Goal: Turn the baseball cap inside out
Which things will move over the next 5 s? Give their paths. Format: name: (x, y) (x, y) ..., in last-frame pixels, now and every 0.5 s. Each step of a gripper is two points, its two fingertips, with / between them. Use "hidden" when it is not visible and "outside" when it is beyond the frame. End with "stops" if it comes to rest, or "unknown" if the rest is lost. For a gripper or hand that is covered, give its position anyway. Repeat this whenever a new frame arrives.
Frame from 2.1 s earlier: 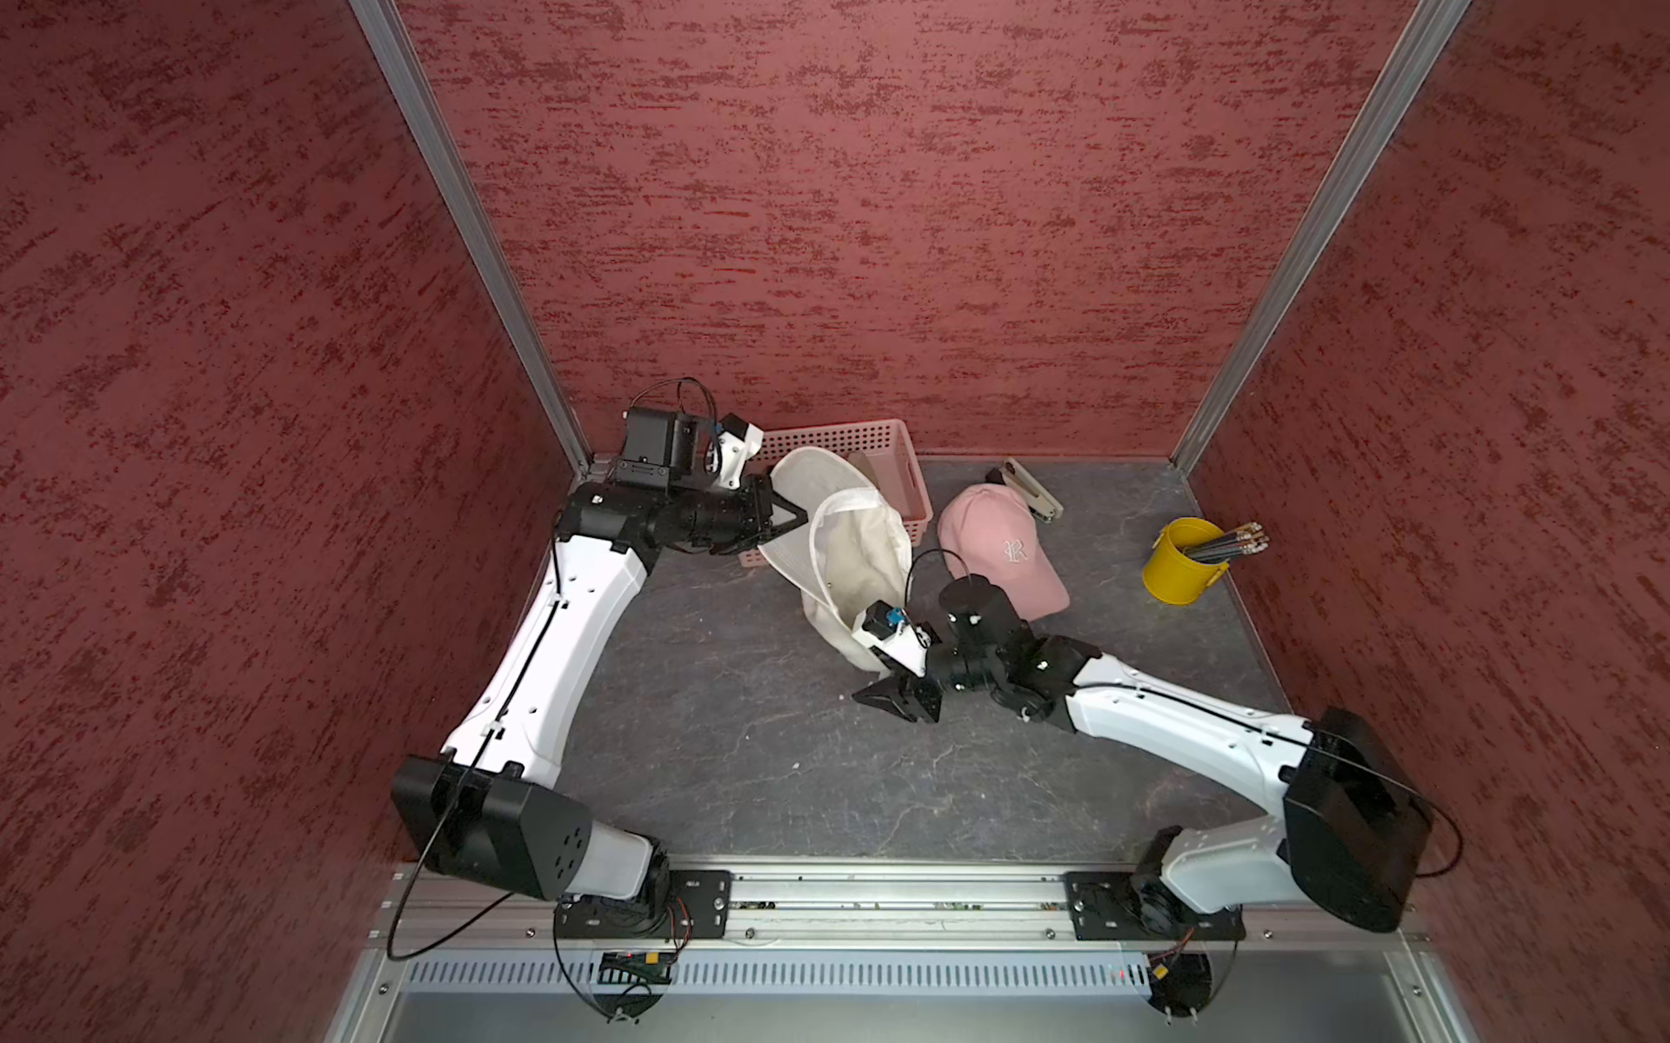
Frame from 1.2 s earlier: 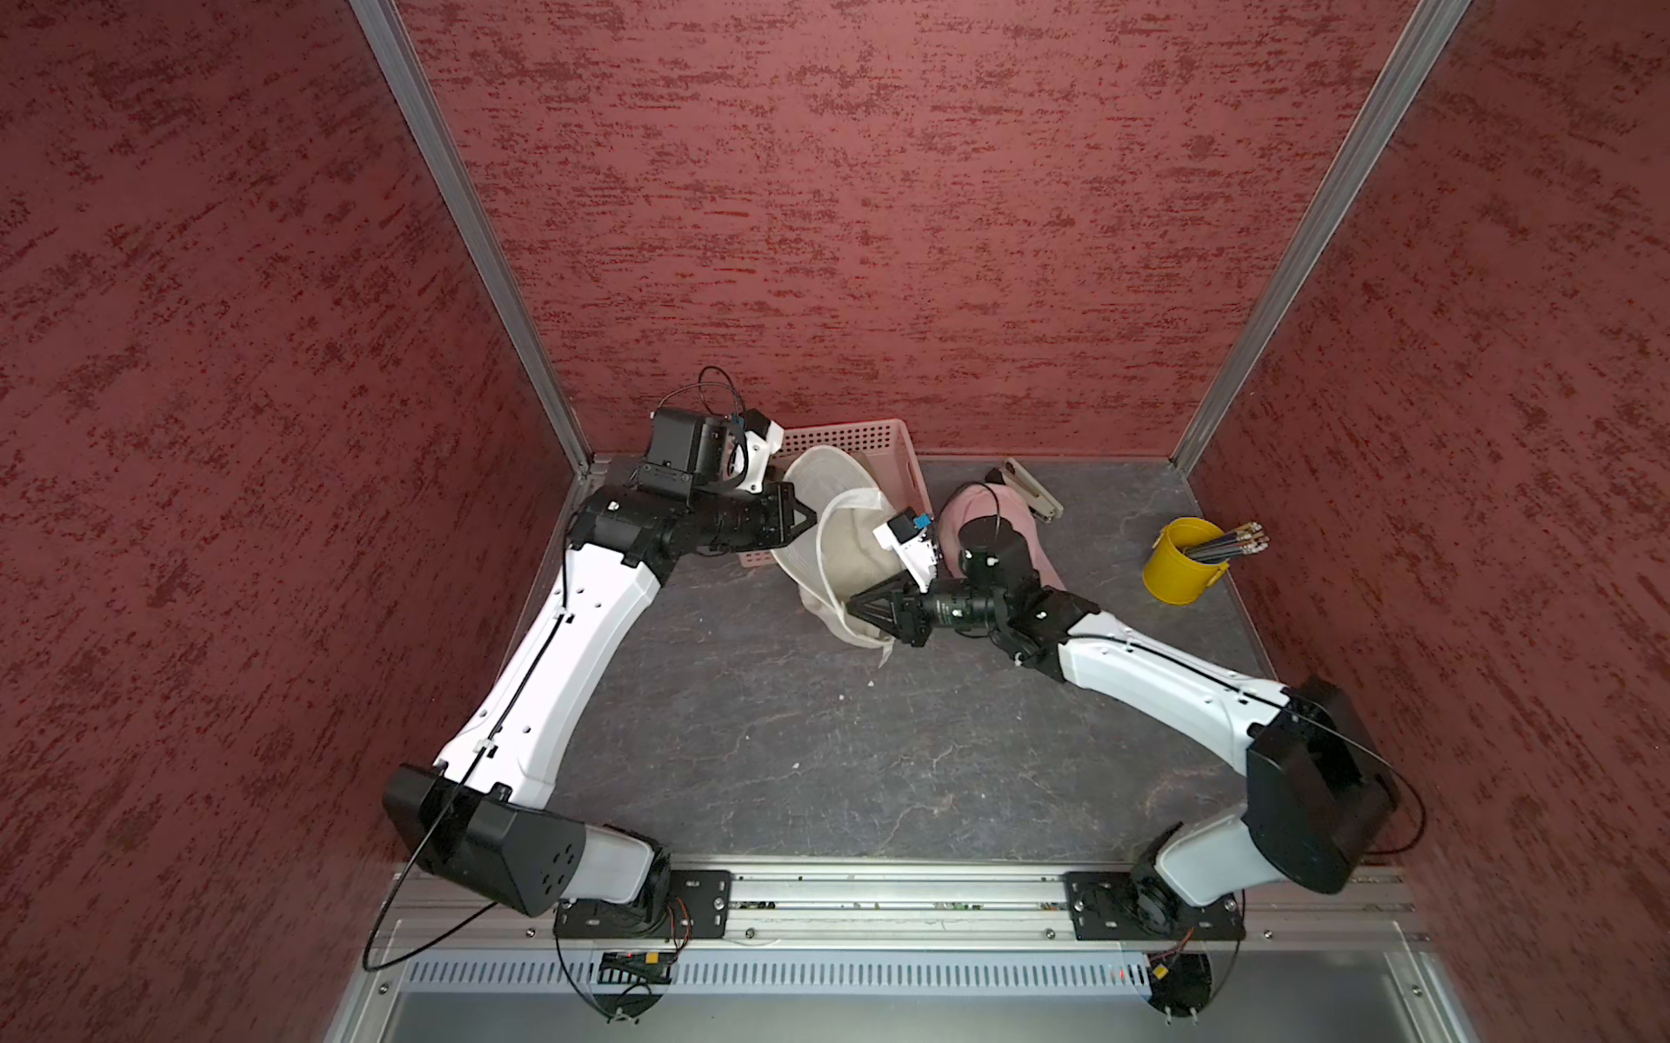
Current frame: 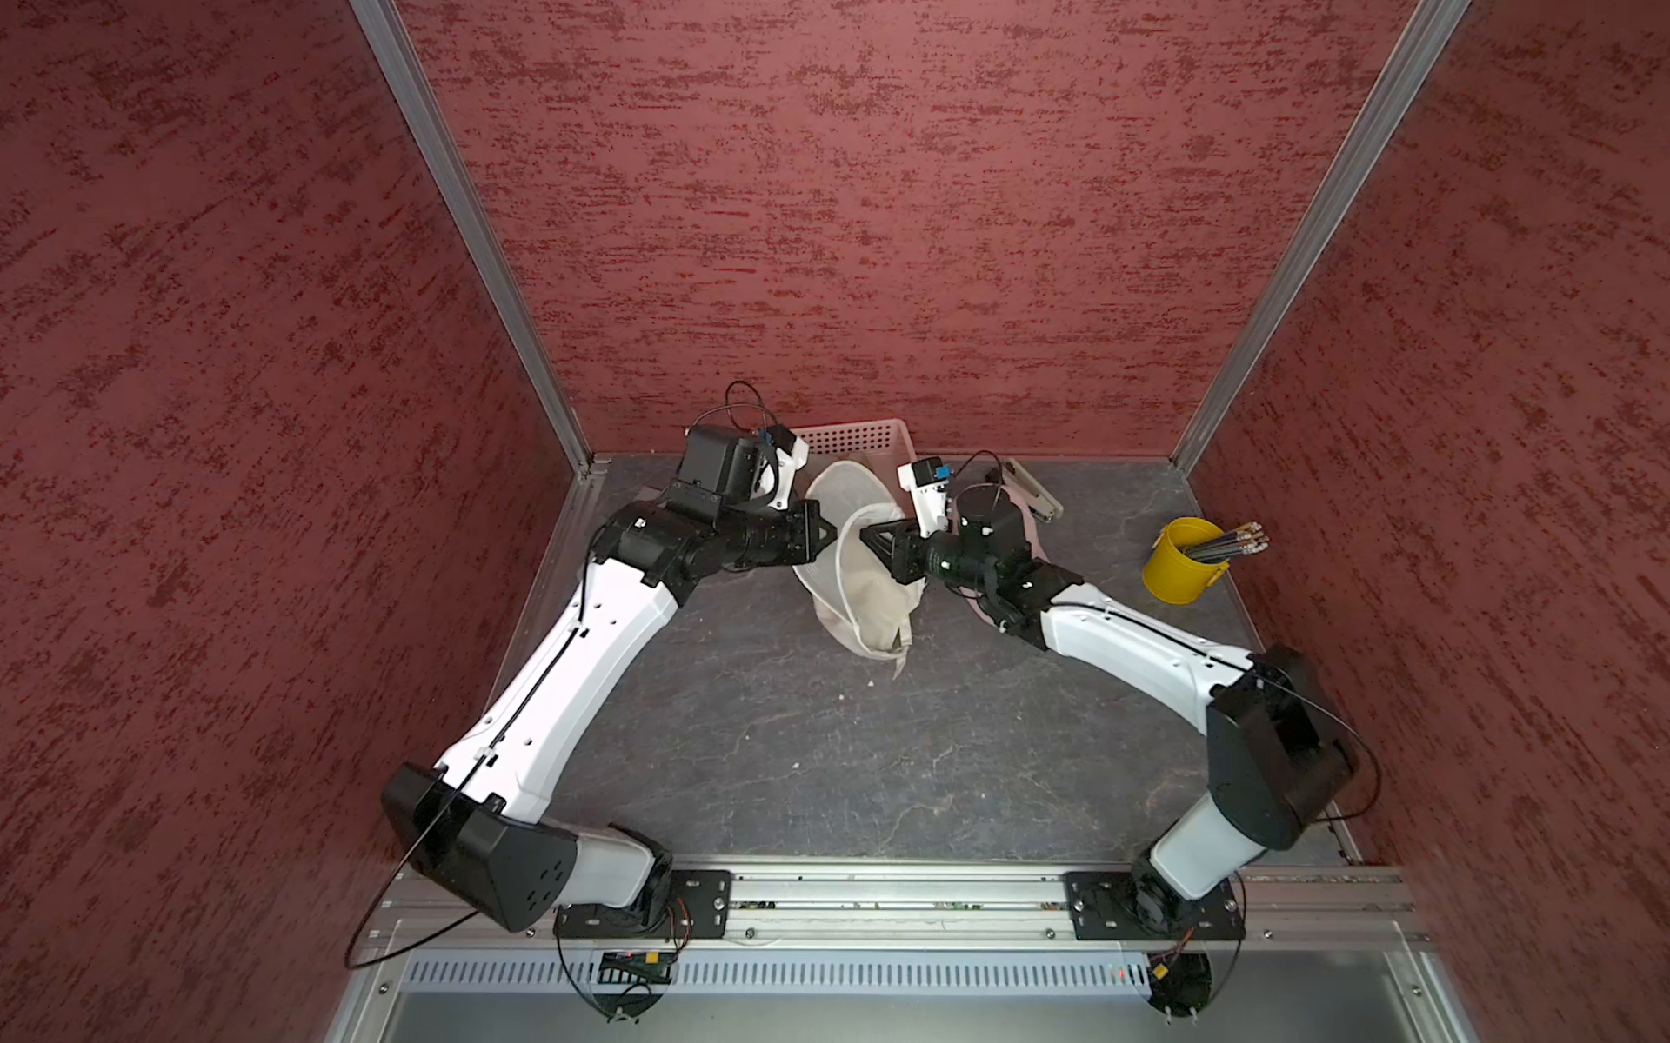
cream Colorado baseball cap: (859, 561) (854, 542) (843, 553) (851, 581) (869, 587) (874, 592) (869, 584) (869, 540) stops
robot's right gripper: (863, 532)/(870, 530) (857, 553)/(879, 546) (945, 535)/(959, 525) (961, 574)/(968, 557) (949, 607)/(949, 586) (936, 596)/(936, 591) (924, 548)/(925, 548) (911, 543)/(930, 544) (909, 557)/(945, 550) (879, 569)/(879, 568) (818, 597)/(818, 597)

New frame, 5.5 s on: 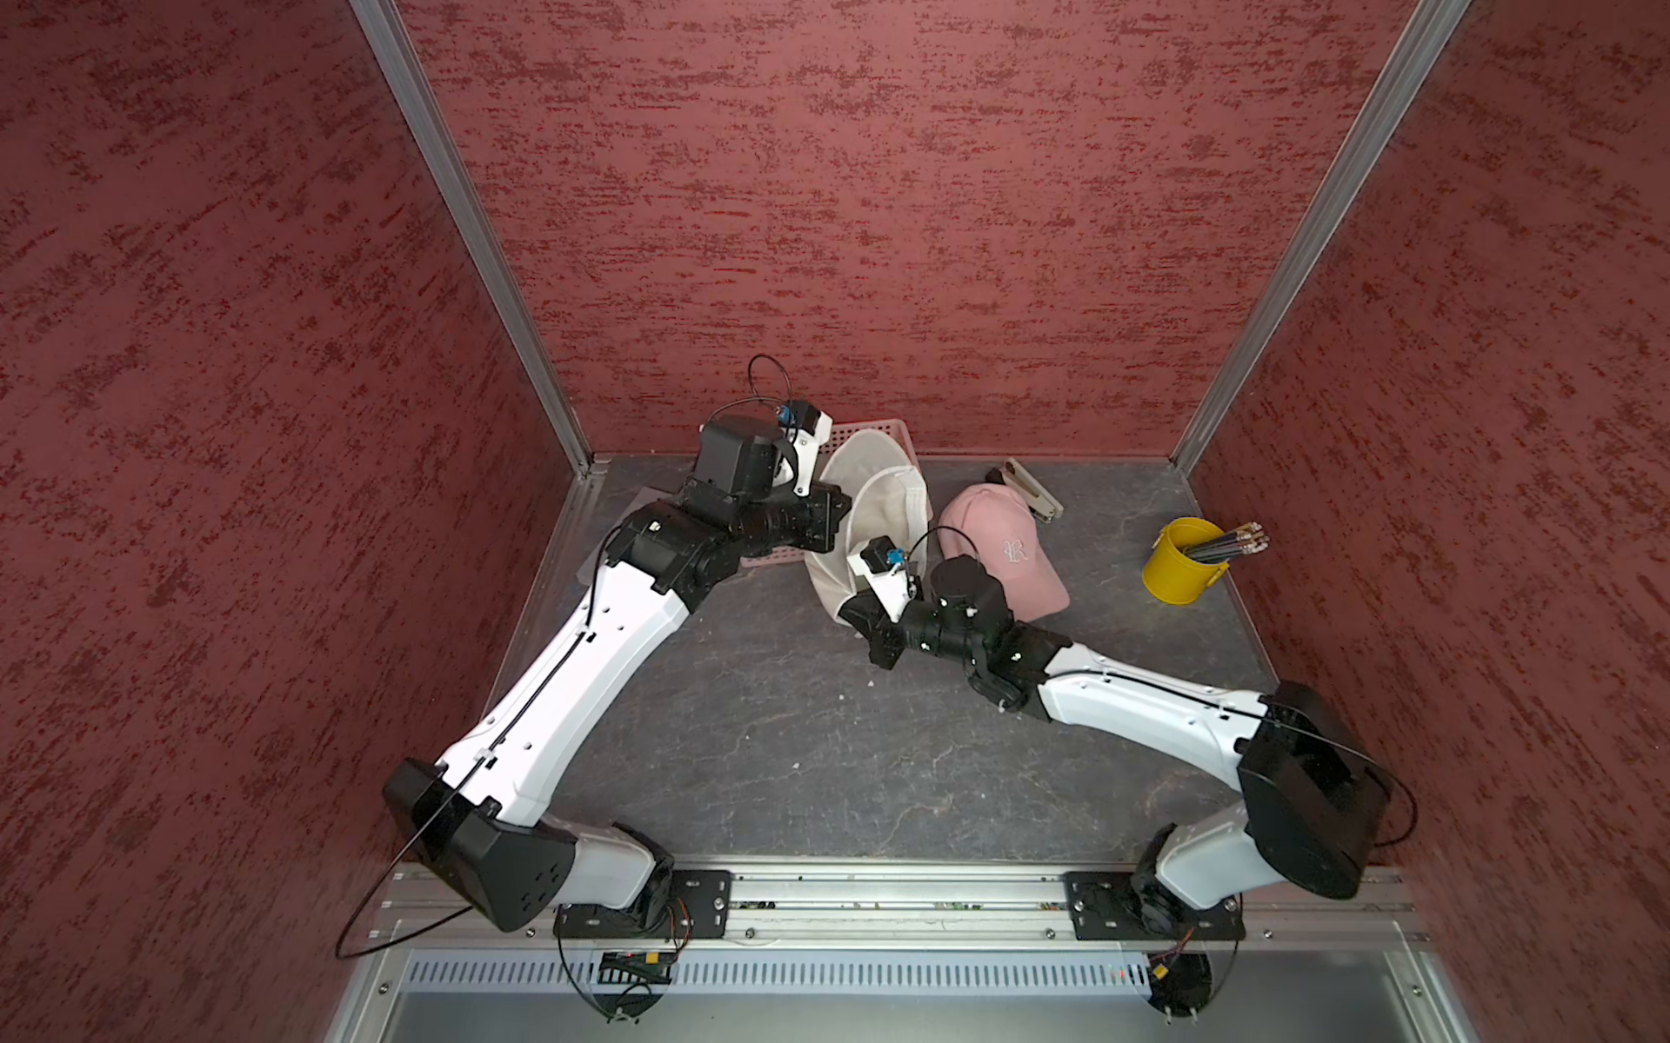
cream Colorado baseball cap: (869, 524) (867, 530) (865, 536) (864, 542) (885, 547) (882, 545) (872, 542) (852, 540) (851, 554) (844, 536) (847, 520)
robot's left gripper: (847, 505)/(850, 505) (839, 515)/(841, 516) (853, 528)/(856, 528) (836, 517)/(839, 517) (854, 533)/(857, 534) (849, 527)/(851, 527) (837, 520)/(840, 520) (815, 524)/(817, 523) (817, 529)/(820, 529) (836, 554)/(839, 556) (865, 564)/(867, 567)
robot's right gripper: (834, 603)/(835, 602) (874, 551)/(875, 551) (816, 570)/(816, 569) (825, 575)/(826, 574) (869, 508)/(869, 508) (921, 503)/(922, 503) (839, 539)/(839, 539) (826, 611)/(826, 611) (912, 566)/(932, 557) (946, 555)/(975, 564) (941, 547)/(954, 578)

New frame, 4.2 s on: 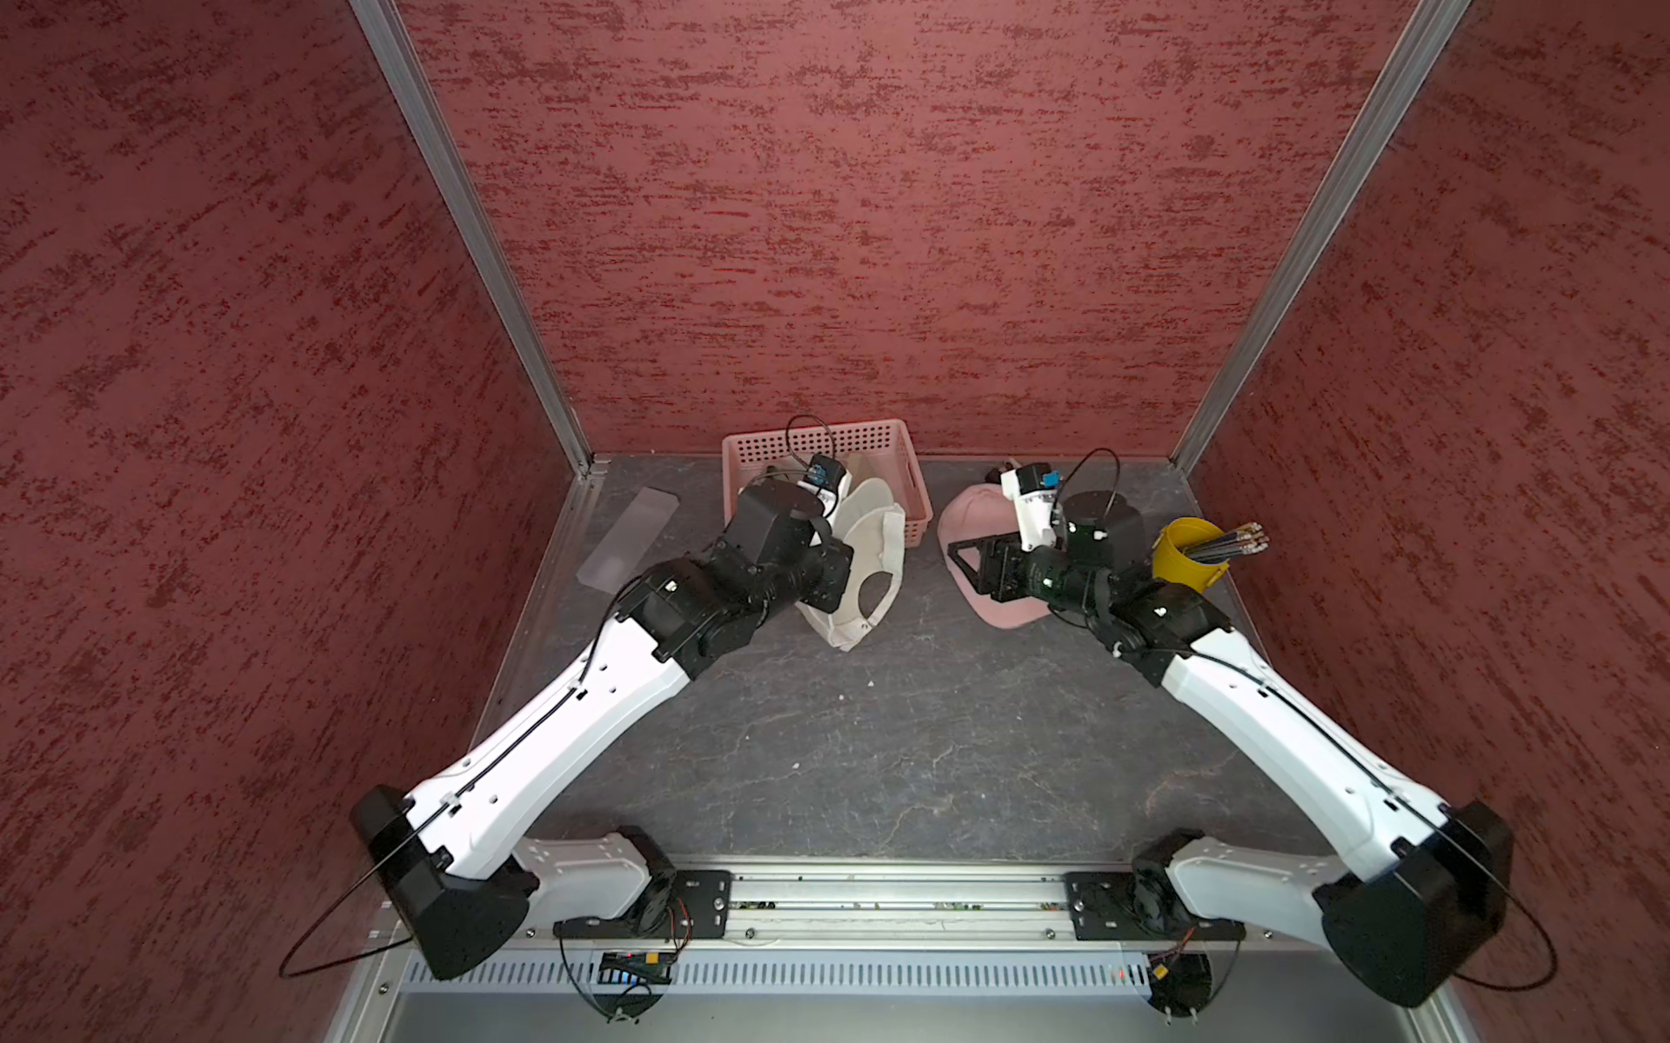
cream Colorado baseball cap: (853, 561) (839, 524) (852, 519) (866, 521) (854, 543) (824, 535) (759, 569) (691, 605) (682, 611) stops
robot's left gripper: (833, 543)/(837, 544) (845, 555)/(847, 557) (863, 561)/(865, 563) (877, 564)/(879, 567) (873, 567)/(895, 612) (794, 555)/(855, 616) (651, 503)/(721, 488) (654, 517)/(719, 495) stops
robot's right gripper: (946, 552)/(974, 547) (947, 546)/(971, 565) (929, 547)/(941, 580) (906, 544)/(912, 562) (885, 566)/(886, 568) (856, 545)/(857, 547) (768, 559)/(769, 561) (717, 588)/(718, 589) (711, 598)/(712, 599) (714, 606)/(715, 607) (716, 609)/(723, 614)

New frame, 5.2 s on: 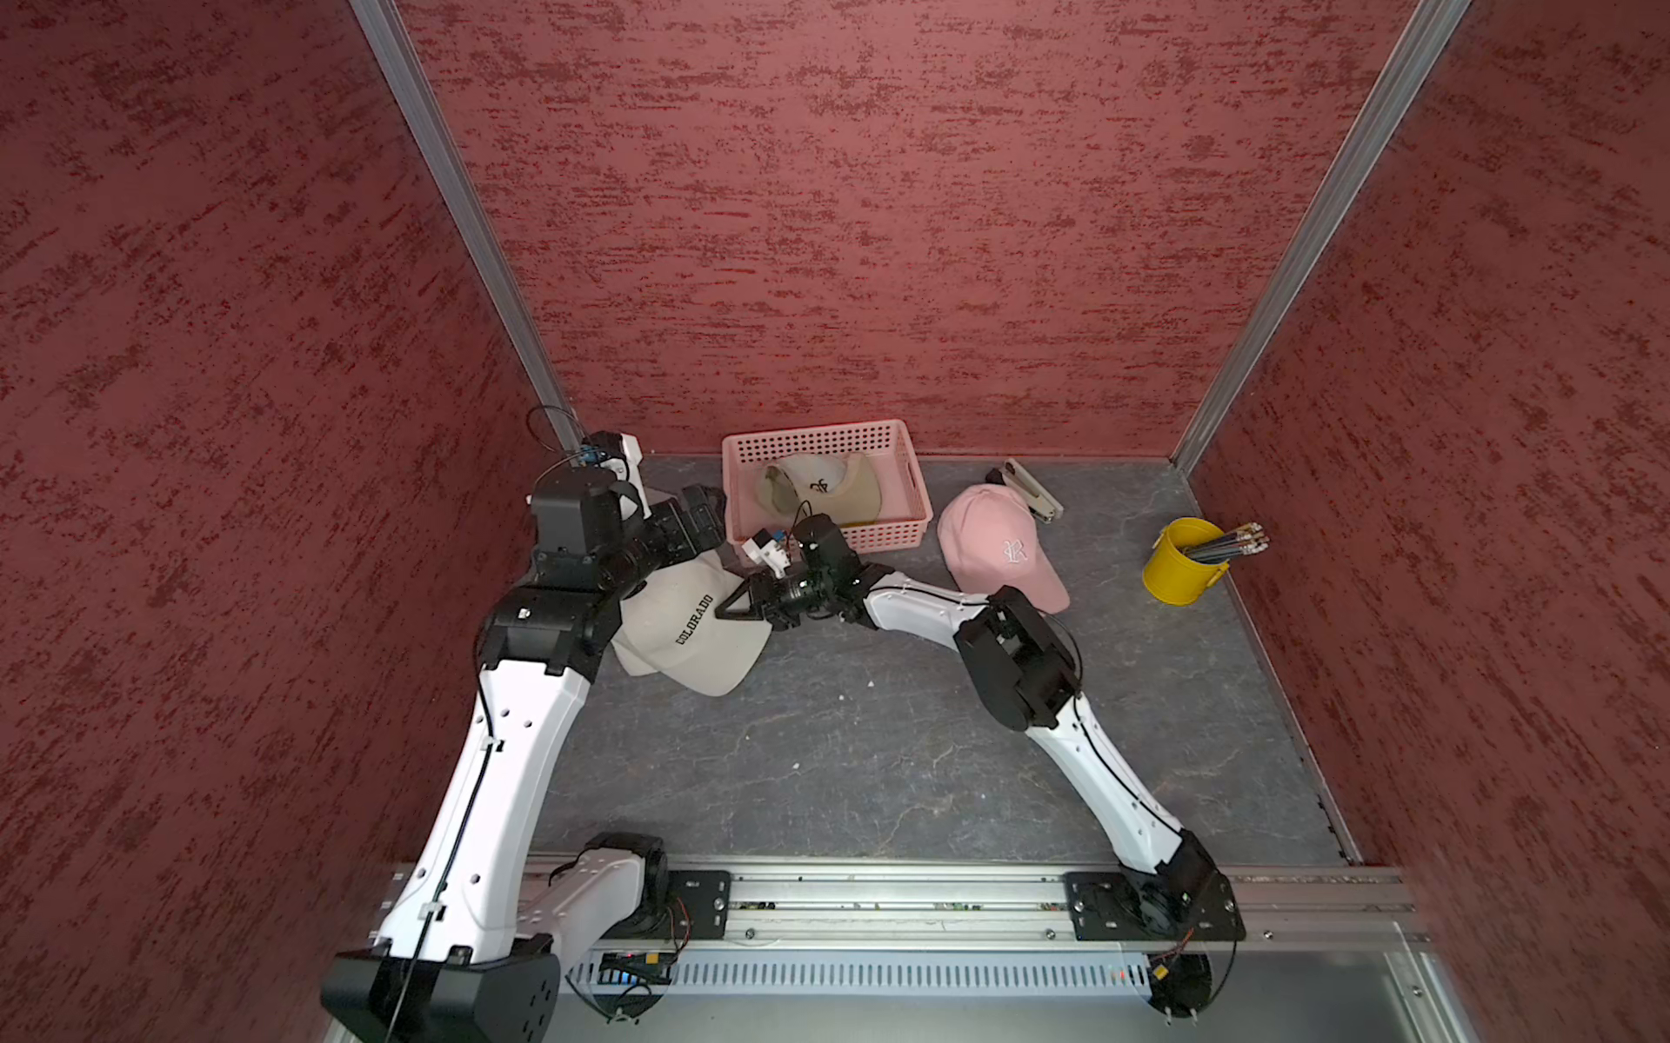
tan and white baseball cap: (822, 490) (822, 490) (822, 490) (822, 490) (822, 490) (825, 488) (842, 478) (860, 468) (869, 529) (872, 614) (869, 621)
robot's left gripper: (657, 515)/(721, 494) (653, 514)/(719, 495) (642, 490)/(717, 481) (674, 477)/(732, 469) (773, 487)/(809, 477) (779, 496)/(809, 484) (816, 491)/(819, 489) (819, 410)/(823, 410) (831, 633)/(834, 636) (836, 622)/(836, 626) (849, 623)/(847, 627)
robot's right gripper: (717, 612)/(730, 619) (745, 622)/(776, 620) (801, 592)/(839, 576) (821, 514)/(859, 499) (881, 512)/(926, 503) (922, 516)/(970, 509) (920, 529)/(967, 524) (942, 519)/(991, 515) (983, 508)/(1031, 510) (916, 509)/(960, 506) (867, 555)/(909, 537)

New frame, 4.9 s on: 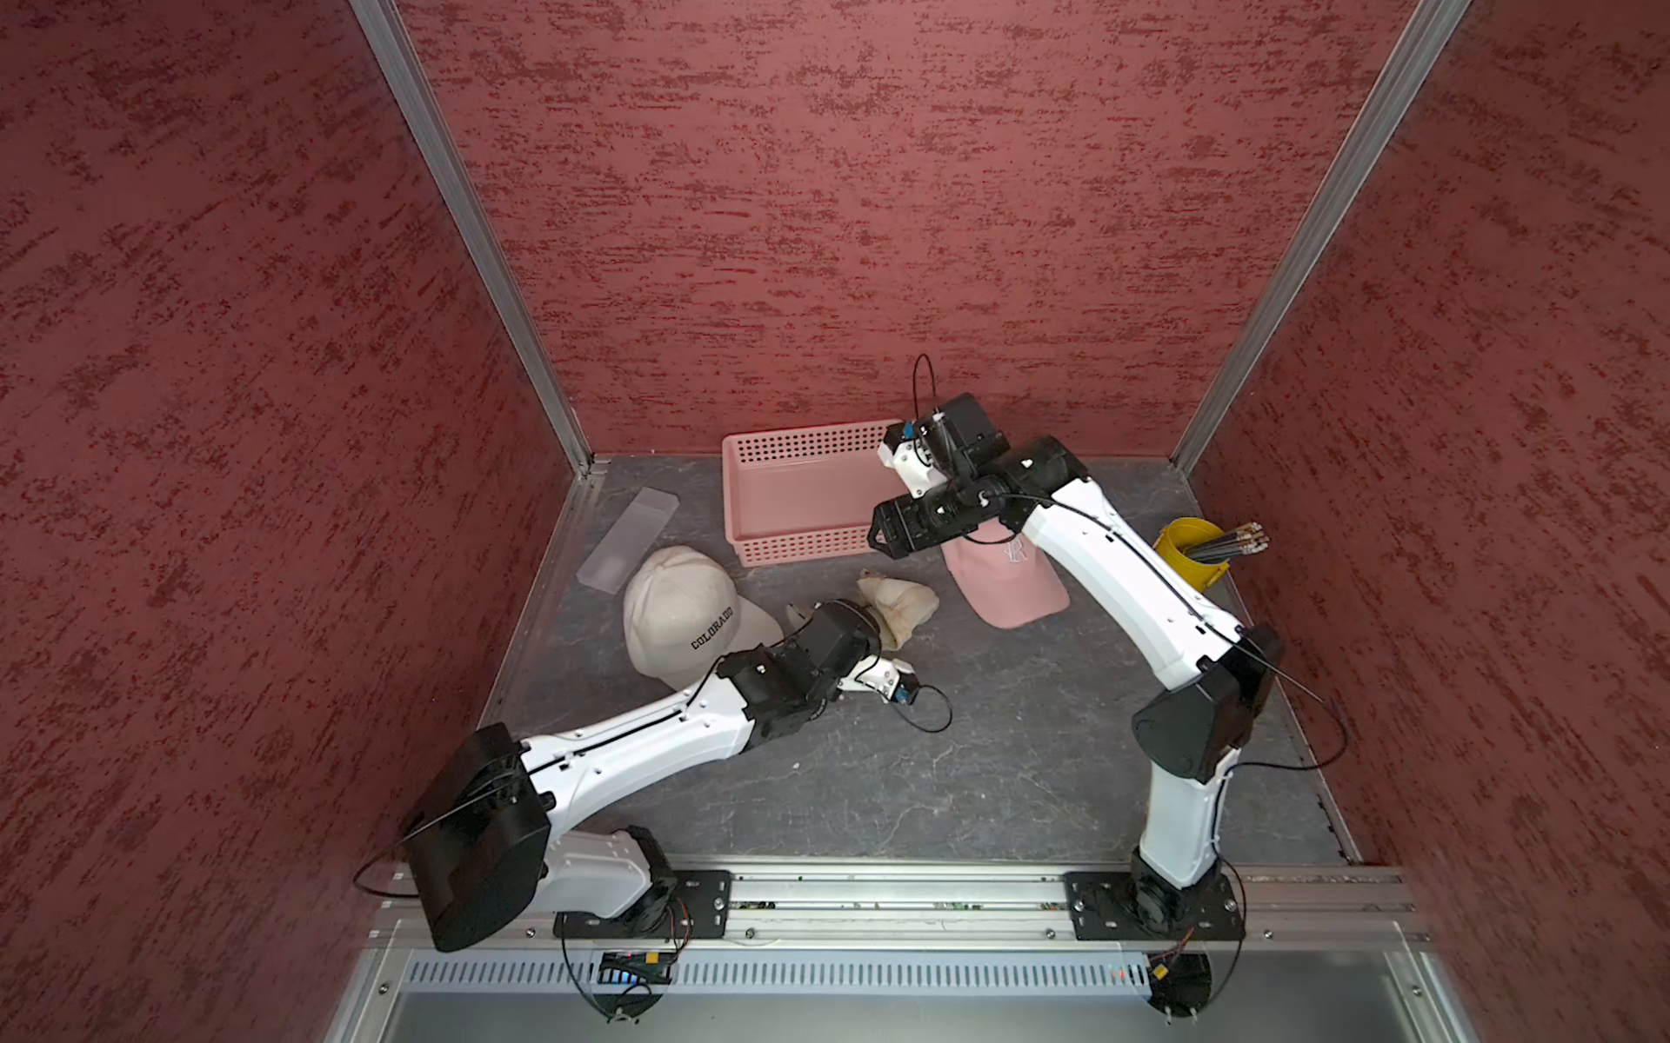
tan and white baseball cap: (869, 621) (872, 623) (861, 596) (851, 569) (840, 542) (846, 579) (853, 615) (851, 618) (879, 610) (866, 599) (866, 590)
robot's left gripper: (846, 626)/(844, 630) (849, 622)/(848, 626) (844, 624)/(842, 627) (807, 574)/(808, 578) (774, 551)/(777, 554) (782, 571)/(785, 574) (806, 607)/(808, 610) (808, 603)/(810, 607) (847, 599)/(850, 601) (820, 585)/(823, 585) (819, 585)/(823, 586)
robot's right gripper: (872, 541)/(914, 525) (863, 578)/(901, 559) (900, 579)/(902, 579) (938, 576)/(945, 579) (904, 562)/(927, 569) (950, 531)/(982, 516) (931, 556)/(962, 520) (896, 574)/(902, 562) (883, 475)/(891, 470) (875, 494)/(921, 469) (903, 525)/(922, 511)

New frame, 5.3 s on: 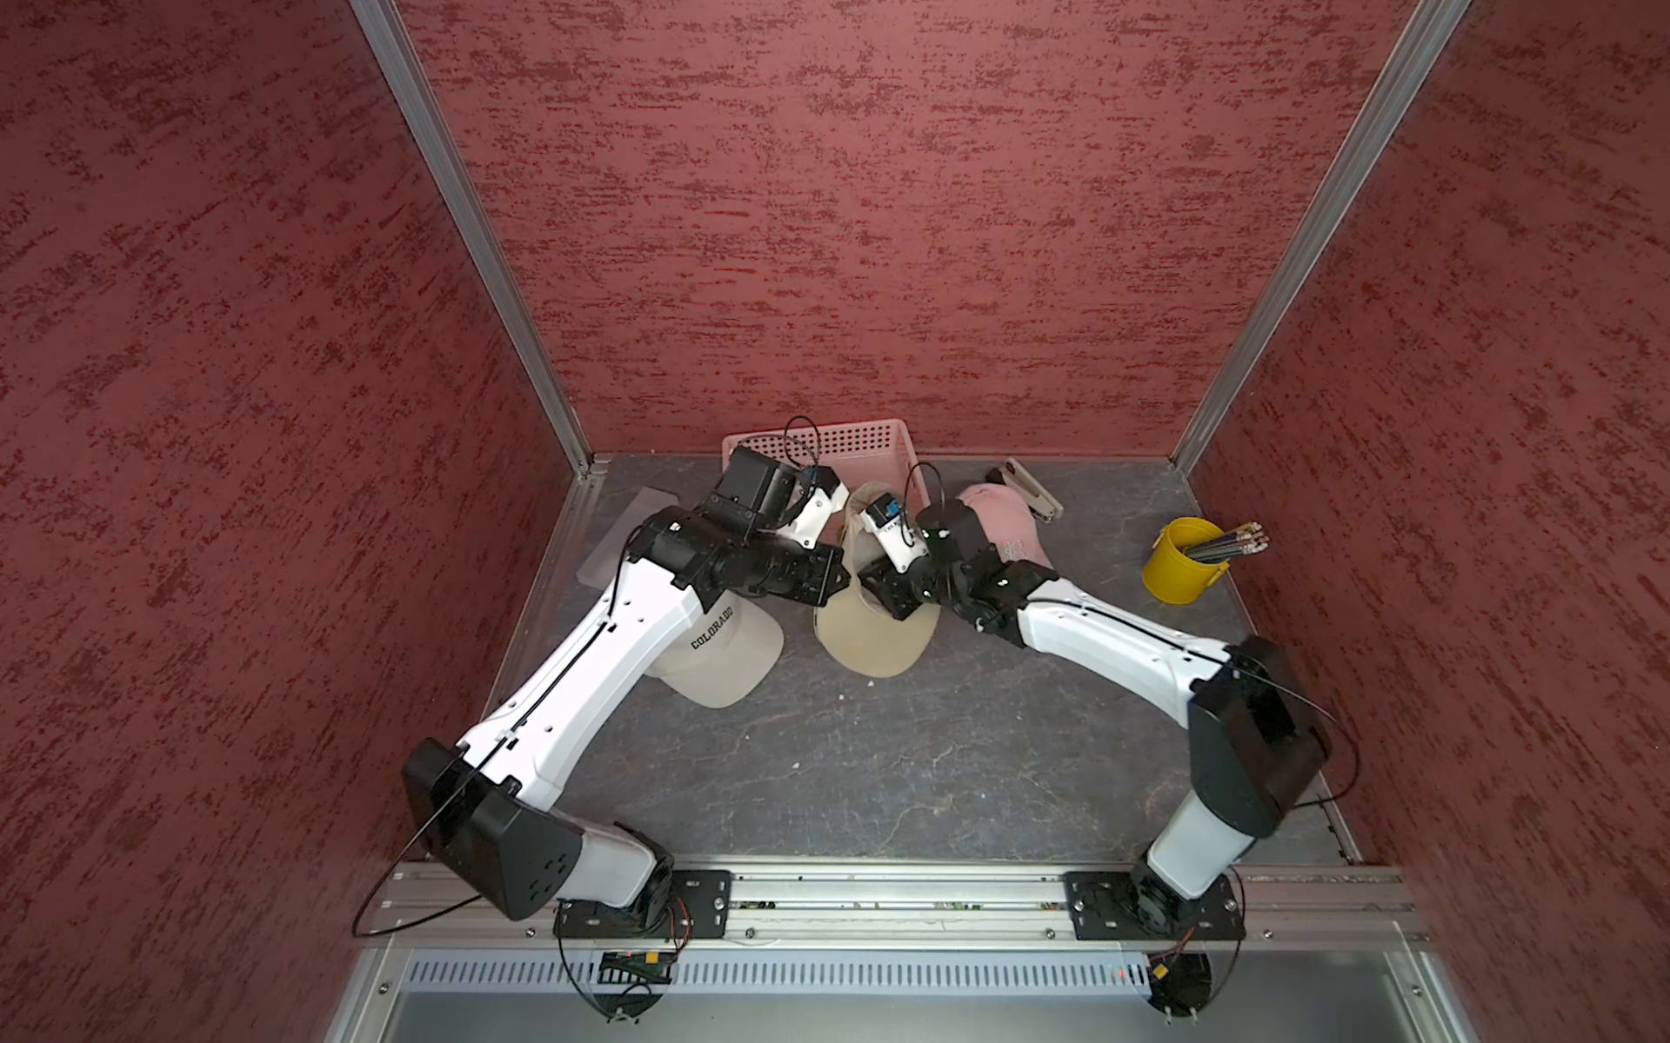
robot's left gripper: (843, 579)/(846, 580) (833, 594)/(836, 594) (819, 601)/(821, 604) (825, 618)/(827, 622) (817, 584)/(820, 587) (823, 576)/(826, 577) (817, 565)/(821, 566) (842, 587)/(845, 588) (849, 594)/(852, 595) (834, 591)/(838, 591) (829, 592)/(833, 593)
robot's right gripper: (861, 577)/(875, 566) (821, 585)/(848, 558) (933, 538)/(972, 512) (935, 554)/(958, 537) (985, 527)/(987, 526) (943, 575)/(974, 565) (887, 577)/(898, 568) (848, 537)/(850, 537) (891, 480)/(901, 483) (873, 528)/(900, 523) (874, 581)/(904, 573)

